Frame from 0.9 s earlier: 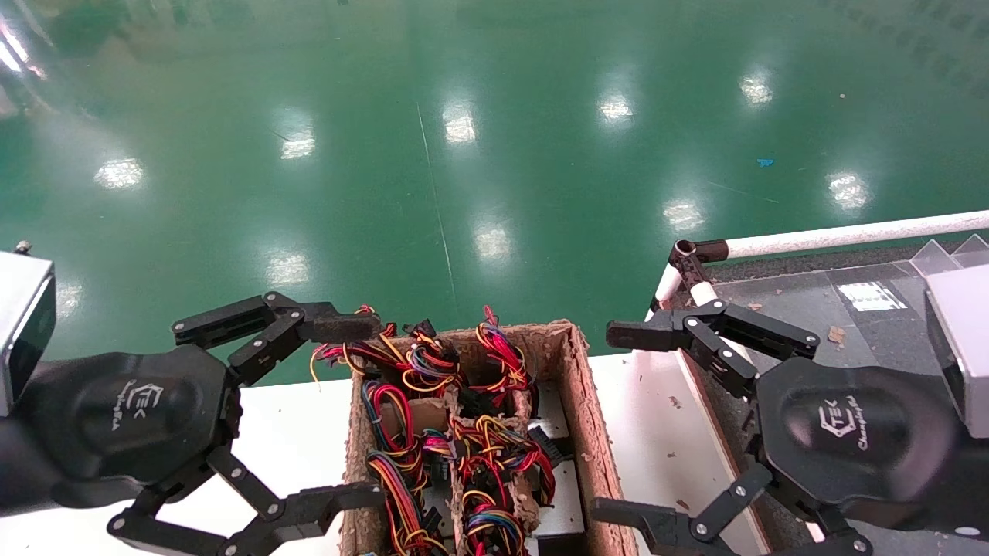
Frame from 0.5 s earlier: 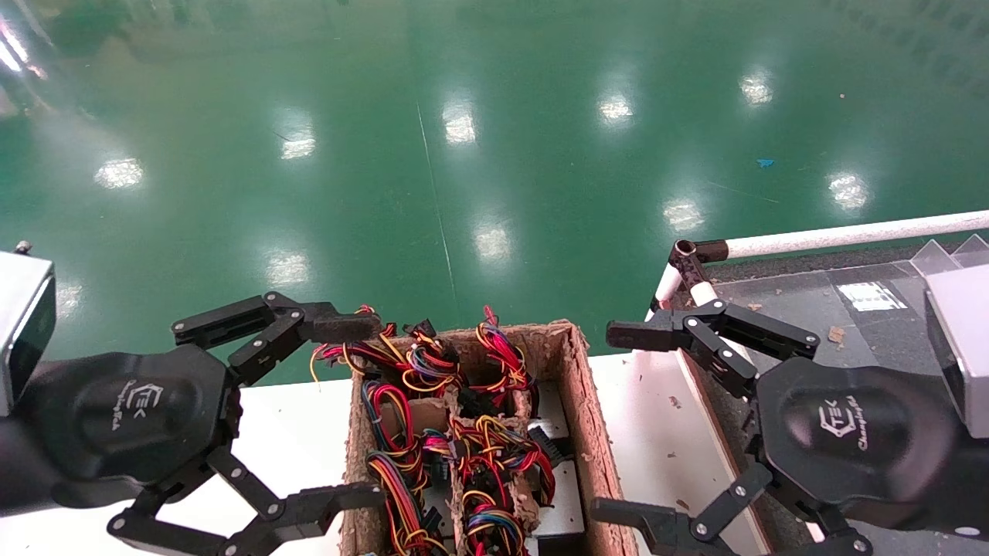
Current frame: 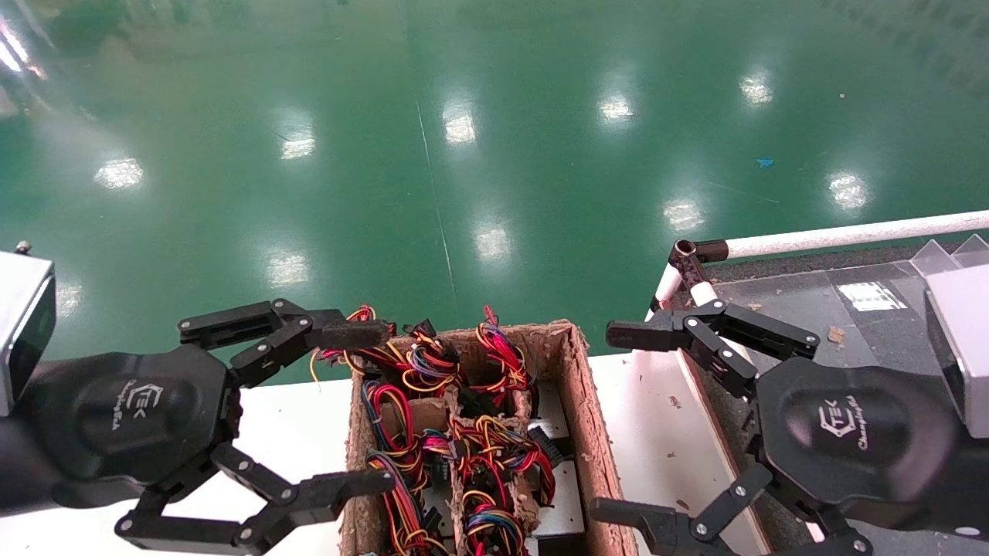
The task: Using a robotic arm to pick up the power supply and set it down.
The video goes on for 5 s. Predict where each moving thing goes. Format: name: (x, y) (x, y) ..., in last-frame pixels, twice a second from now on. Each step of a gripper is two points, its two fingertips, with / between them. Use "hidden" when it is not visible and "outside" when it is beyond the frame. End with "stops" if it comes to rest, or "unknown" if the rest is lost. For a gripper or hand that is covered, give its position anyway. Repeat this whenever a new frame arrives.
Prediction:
grey power supply with cables: (541, 483) (541, 483) (541, 483) (541, 483) (541, 483) (541, 483) (541, 483) (541, 483) (541, 483) (541, 465) (608, 355)
robot's left gripper: (380, 490)/(384, 331) (398, 458)/(399, 352) (409, 420)/(409, 381) (410, 405)/(410, 395) (409, 416)/(409, 385) (400, 453)/(401, 355) (382, 487)/(386, 333) (374, 498)/(380, 326) stops
robot's right gripper: (598, 507)/(606, 367) (598, 507)/(606, 367) (598, 507)/(606, 367) (598, 507)/(606, 367) (597, 494)/(609, 374) (577, 512)/(586, 413) (555, 507)/(559, 423) (531, 490)/(535, 426) (523, 475)/(526, 444) (522, 439)/(523, 428) (542, 330)/(545, 319)

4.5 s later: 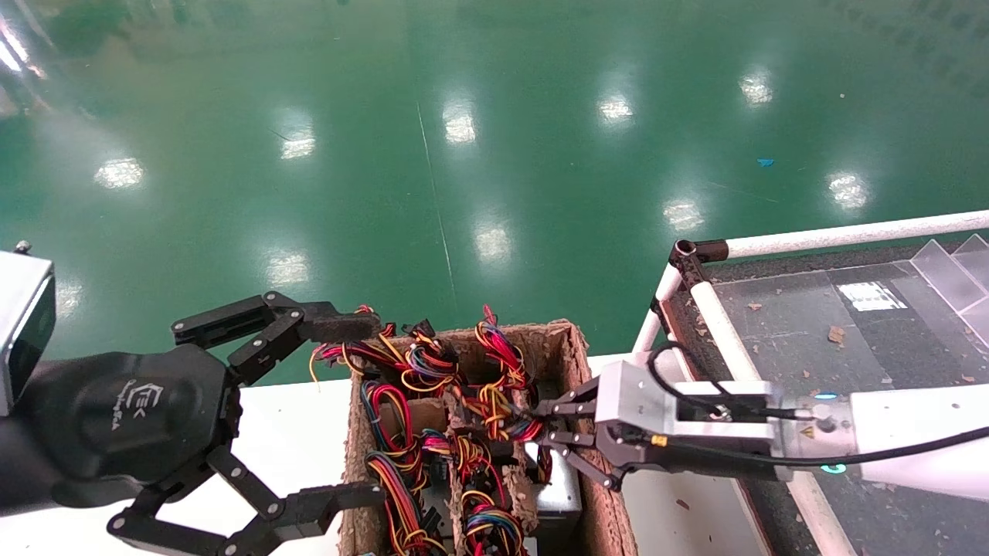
grey power supply with cables: (541, 465) (608, 355) (676, 246) (783, 232) (821, 284) (787, 286) (757, 264) (749, 258) (735, 268) stops
robot's right gripper: (522, 439)/(523, 428) (542, 330)/(545, 319) (662, 162)/(667, 149) (809, 151)/(815, 140) (838, 221)/(844, 211) (779, 218)/(784, 210) (745, 194)/(748, 187) (740, 200)/(744, 192) (743, 221)/(752, 201) (733, 233)/(758, 189) (691, 268)/(724, 203)

